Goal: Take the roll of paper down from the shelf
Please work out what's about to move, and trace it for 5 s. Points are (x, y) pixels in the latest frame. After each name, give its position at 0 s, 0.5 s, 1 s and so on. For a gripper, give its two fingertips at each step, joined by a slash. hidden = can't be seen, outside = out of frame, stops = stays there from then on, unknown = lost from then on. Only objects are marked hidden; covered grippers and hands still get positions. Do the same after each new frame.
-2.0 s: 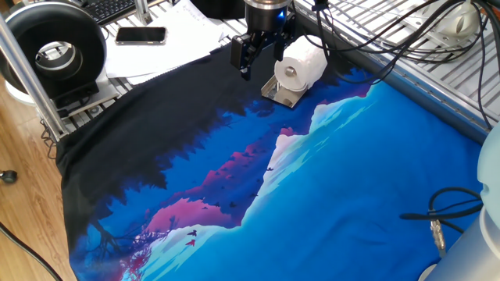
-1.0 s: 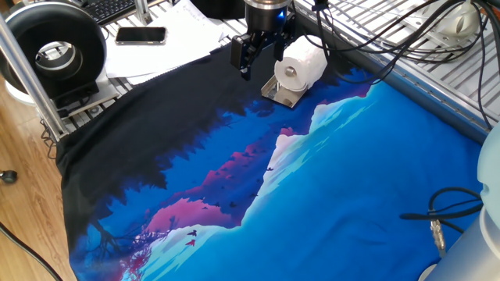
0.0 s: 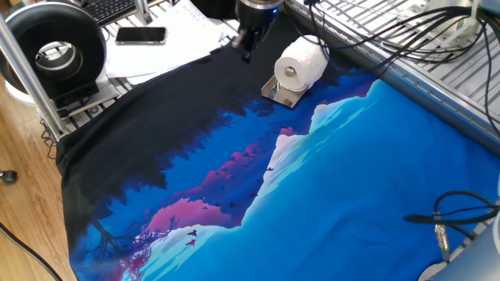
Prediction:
gripper: (244, 63)/(248, 59) (263, 62)/(264, 44) (282, 66)/(261, 40) (284, 70)/(259, 46) (280, 72)/(258, 46) (287, 68)/(258, 47) (308, 70)/(275, 55) (332, 61)/(298, 48) (337, 51)/(305, 37) (333, 55)/(303, 39) (335, 56)/(305, 41)

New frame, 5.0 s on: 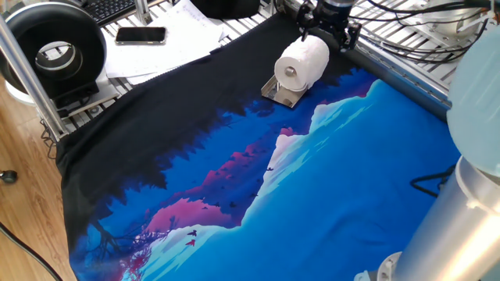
white toilet paper roll: (302, 63) (302, 63) (302, 63) (301, 64) (296, 67) (293, 70) (290, 73) (284, 78) (280, 81) (280, 83) (284, 85)
gripper: (333, 57)/(304, 41) (336, 56)/(306, 41) (326, 59)/(298, 44) (317, 62)/(289, 45) (309, 68)/(282, 51) (306, 76)/(280, 60) (304, 80)/(278, 64) (298, 86)/(273, 68) (293, 90)/(270, 71) (289, 94)/(267, 73) (298, 93)/(274, 75)

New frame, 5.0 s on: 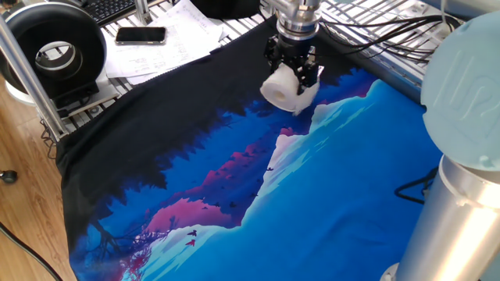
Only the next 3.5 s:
white toilet paper roll: (284, 85) (289, 86) (287, 92) (282, 100) (277, 114) (283, 123) stops
gripper: (299, 93)/(275, 75) (303, 90)/(281, 77) (301, 93)/(280, 80) (293, 103)/(274, 88) (284, 112)/(267, 91) (273, 111)/(262, 89) (272, 102)/(267, 85) (279, 89)/(279, 86)

